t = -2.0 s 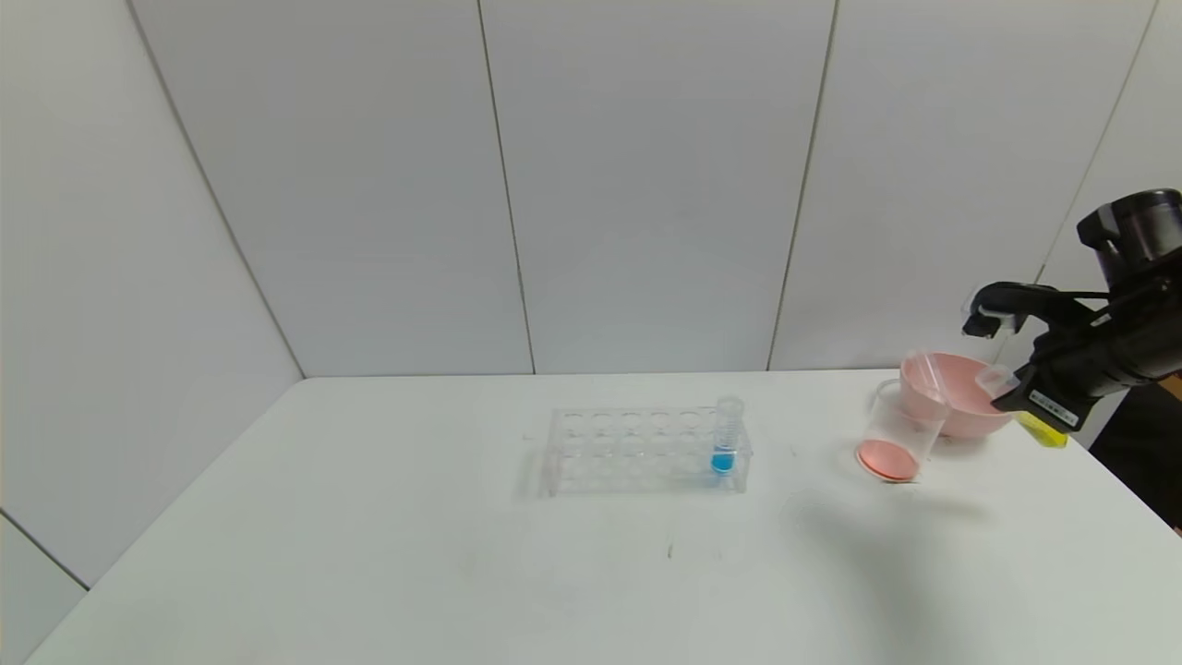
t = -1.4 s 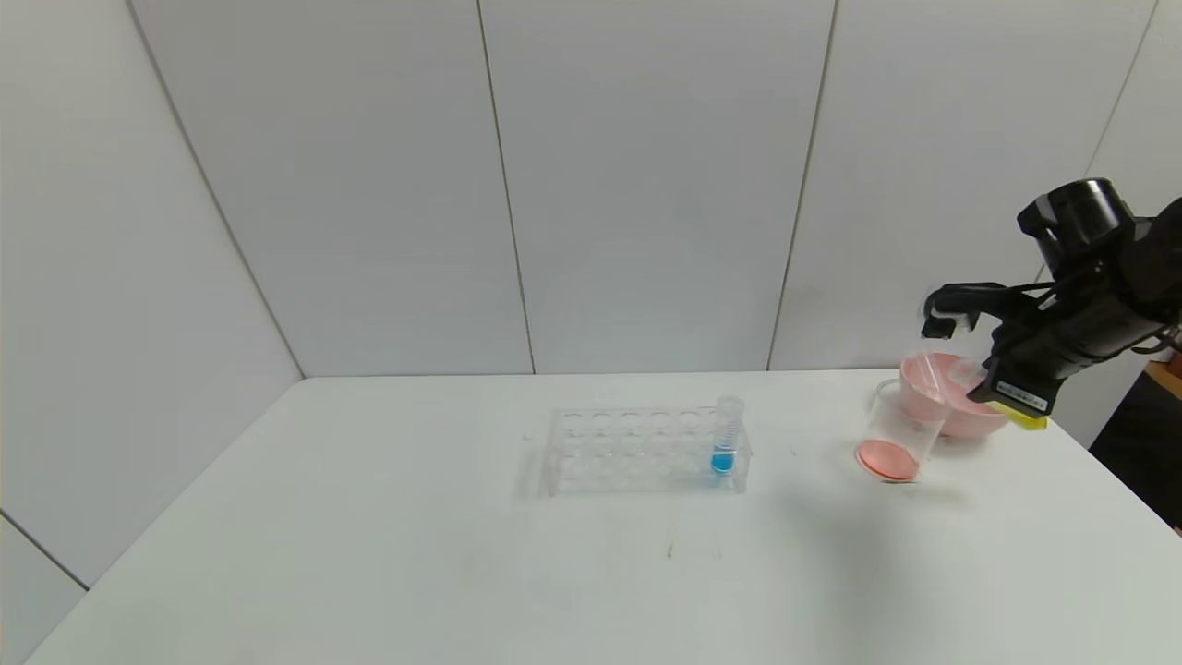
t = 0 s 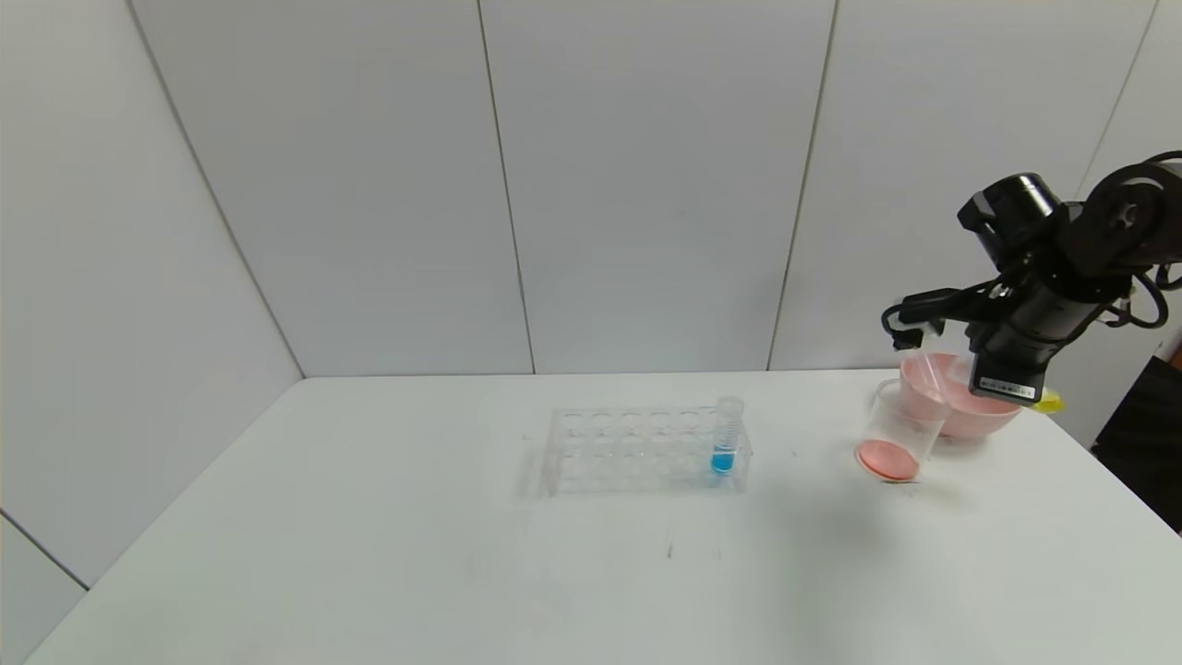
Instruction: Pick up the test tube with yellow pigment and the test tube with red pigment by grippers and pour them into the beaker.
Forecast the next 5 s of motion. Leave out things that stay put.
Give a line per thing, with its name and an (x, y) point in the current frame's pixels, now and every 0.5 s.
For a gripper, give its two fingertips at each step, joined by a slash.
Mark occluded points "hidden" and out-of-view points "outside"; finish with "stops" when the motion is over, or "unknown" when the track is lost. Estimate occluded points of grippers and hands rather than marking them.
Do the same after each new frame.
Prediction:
test tube with yellow pigment: (1005, 386) (996, 387) (988, 388) (983, 388) (990, 390) (994, 389) (997, 388) (997, 382) (997, 377) (996, 372) (975, 378)

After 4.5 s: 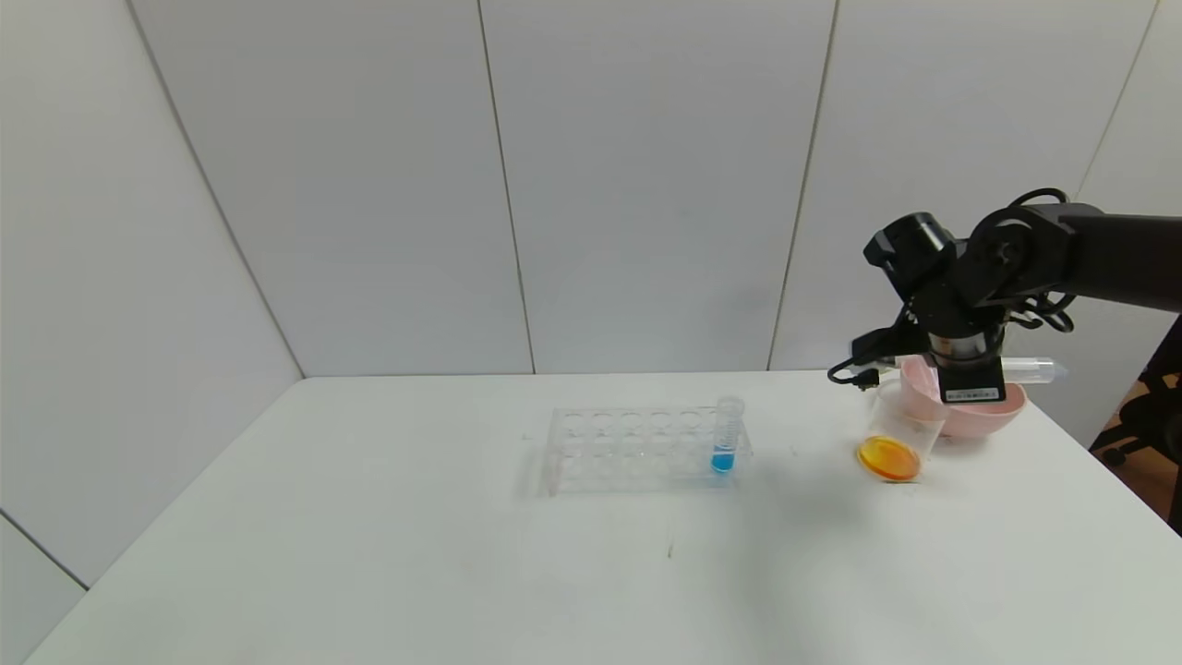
test tube with yellow pigment: (997, 371) (977, 378) (956, 384) (926, 391) (973, 336) (1025, 322) (1016, 325) (980, 358) (966, 377) (959, 380) (954, 385)
robot's right gripper: (975, 382)/(972, 361) (970, 381)/(967, 361) (948, 375)/(947, 355) (899, 372)/(911, 358) (954, 319)/(974, 310) (1028, 300)/(1052, 298) (1017, 304)/(1040, 304) (984, 333)/(1004, 332) (965, 346)/(984, 346) (956, 352)/(987, 351) (943, 346)/(1001, 345)

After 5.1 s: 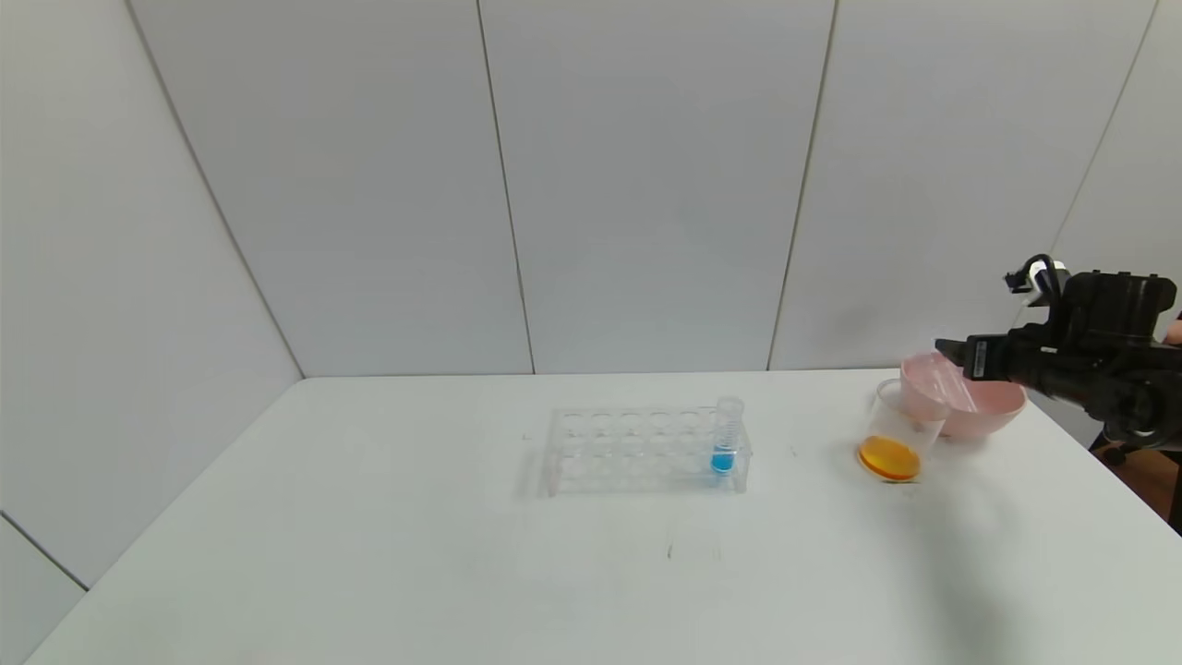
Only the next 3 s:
robot's right gripper: (942, 344)/(1002, 343) (935, 340)/(1011, 336) (1008, 374)/(1108, 356) outside outside stops

